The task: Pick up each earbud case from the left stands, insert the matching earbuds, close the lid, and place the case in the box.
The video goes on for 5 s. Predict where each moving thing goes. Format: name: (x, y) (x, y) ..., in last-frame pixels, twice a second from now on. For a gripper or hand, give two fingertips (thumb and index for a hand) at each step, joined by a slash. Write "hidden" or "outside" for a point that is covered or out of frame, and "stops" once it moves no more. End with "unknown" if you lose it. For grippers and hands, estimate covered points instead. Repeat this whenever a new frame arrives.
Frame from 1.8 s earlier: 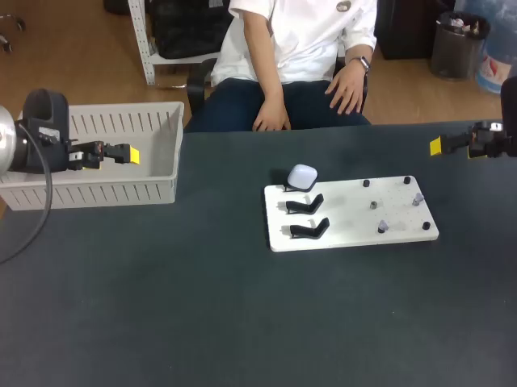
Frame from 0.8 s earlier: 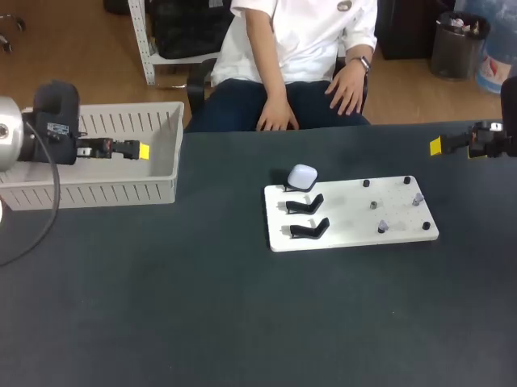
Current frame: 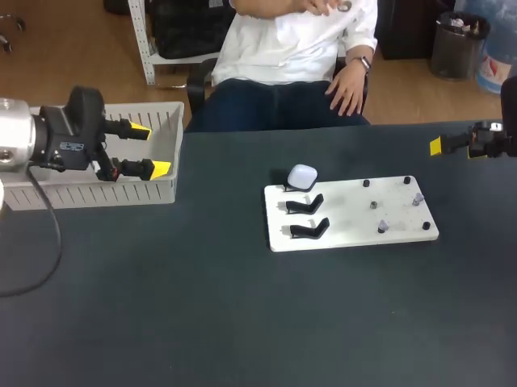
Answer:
hand on the left: (330, 0)/(340, 6) (395, 6)/(400, 16) (382, 16)/(384, 31) (390, 39)/(394, 49) (382, 57)/(383, 69) (379, 58)/(379, 73) (380, 58)/(380, 73) (389, 15)/(395, 30) outside outside outside
robot's left gripper: (149, 135)/(167, 166) (148, 133)/(160, 164) (189, 141)/(197, 176) (234, 144)/(240, 176) (260, 151)/(266, 183) (262, 151)/(269, 182) (278, 155)/(285, 185) (295, 159)/(301, 188) (300, 165)/(306, 192) (301, 169)/(306, 190) (302, 174)/(305, 188)

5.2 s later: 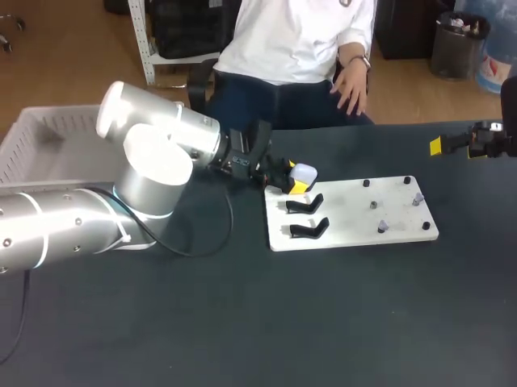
lavender earbud case: (303, 176) (303, 176) (301, 166) (299, 156) (316, 144) (334, 137) (348, 137) (353, 138) (355, 139) (344, 133) (330, 129)
robot's left gripper: (302, 175)/(305, 187) (303, 173)/(306, 187) (305, 177)/(306, 184) (301, 159)/(303, 166) (315, 142)/(316, 150) (339, 135)/(340, 144) (351, 139)/(351, 148) (357, 139)/(357, 148) (357, 147)/(357, 157) (348, 139)/(349, 148) (336, 133)/(338, 142)
robot's right gripper: (435, 151)/(470, 154) (435, 151)/(470, 154) (435, 151)/(470, 154) (435, 151)/(470, 154) (426, 153)/(461, 155) (389, 156)/(423, 156) (371, 155)/(403, 155) (364, 154)/(395, 156) (369, 148)/(399, 150) (379, 146)/(410, 142) (404, 163)/(440, 156)

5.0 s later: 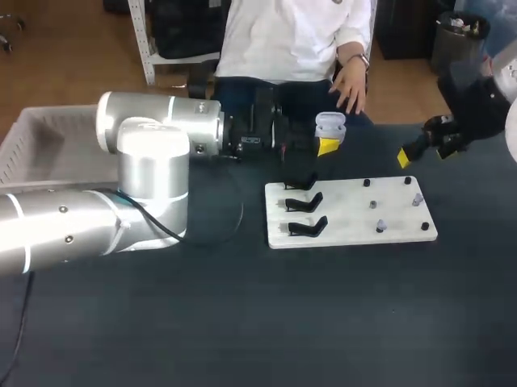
lavender earbud: (418, 198) (418, 198) (418, 198) (418, 198) (418, 198) (418, 198) (419, 198) (420, 198) (423, 198) (421, 188) (412, 164)
hand on the left: outside outside outside outside (314, 93)/(310, 106) (298, 122)/(287, 128) (292, 124)/(282, 129) (295, 103)/(286, 110) (311, 43)/(313, 69) (328, 65)/(329, 81) (334, 82)/(333, 90)
hand on the right: (329, 92)/(338, 107) (331, 92)/(338, 107) (332, 91)/(339, 108) (331, 92)/(338, 107) (331, 91)/(338, 107) (330, 93)/(338, 109) (328, 94)/(335, 110) (319, 68)/(319, 84) (328, 30)/(312, 51) (330, 8)/(317, 15) (333, 0)/(324, 0)
robot's right gripper: (404, 163)/(440, 156) (420, 180)/(461, 171) (424, 188)/(467, 175) (414, 198)/(456, 178) (403, 206)/(442, 187) (408, 209)/(435, 196) (413, 207)/(430, 198) (416, 206)/(432, 198) (420, 202)/(428, 198) (420, 195)/(426, 192) (409, 168)/(417, 165)

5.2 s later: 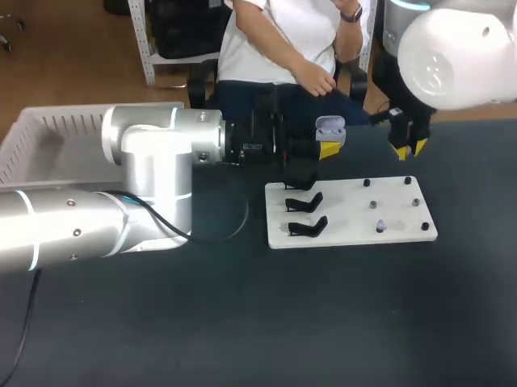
lavender earbud: (408, 152) (402, 141) (393, 135) (393, 133) (387, 129) (359, 115) (345, 116) (337, 120) (335, 123) stops
robot's right gripper: (405, 155)/(412, 152) (400, 144)/(409, 142) (392, 138)/(401, 138) (393, 135)/(401, 139) (389, 133)/(396, 137) (361, 117)/(367, 121) (346, 119)/(352, 123) (339, 122)/(345, 127) (337, 125)/(342, 129) stops

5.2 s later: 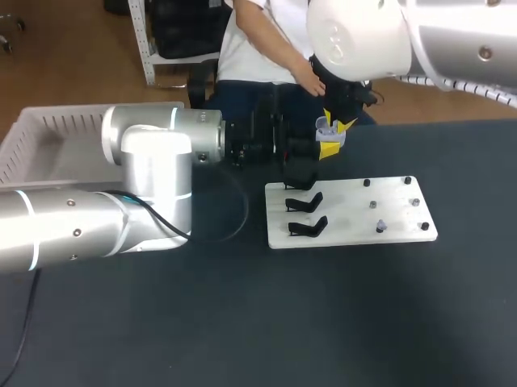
robot's right gripper: (337, 127)/(343, 132) (337, 128)/(343, 133) (336, 131)/(341, 136) (338, 131)/(343, 135) (333, 129)/(343, 137) (319, 124)/(341, 137) (316, 141)/(370, 154) (331, 157)/(388, 167) (342, 183)/(398, 193) (373, 221)/(425, 241) (368, 229)/(419, 246)

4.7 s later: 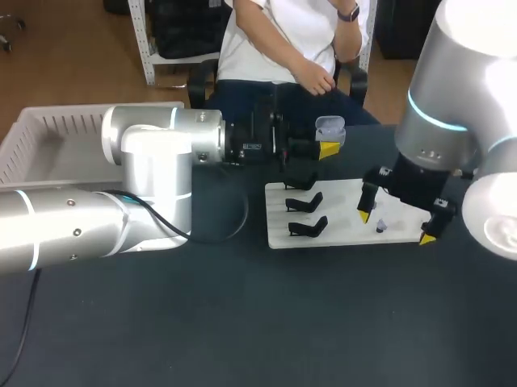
lavender earbud: (381, 225) (381, 225) (381, 225) (381, 225) (381, 225) (381, 225) (381, 225) (381, 225) (381, 225) (381, 220) (383, 210)
robot's right gripper: (371, 222)/(422, 240) (364, 232)/(414, 247) (362, 233)/(408, 246) (368, 230)/(397, 238) (370, 230)/(393, 237) (371, 228)/(391, 234) (372, 229)/(392, 235) (376, 230)/(390, 234) (379, 230)/(387, 233) (378, 224)/(387, 227) (378, 215)/(387, 216)

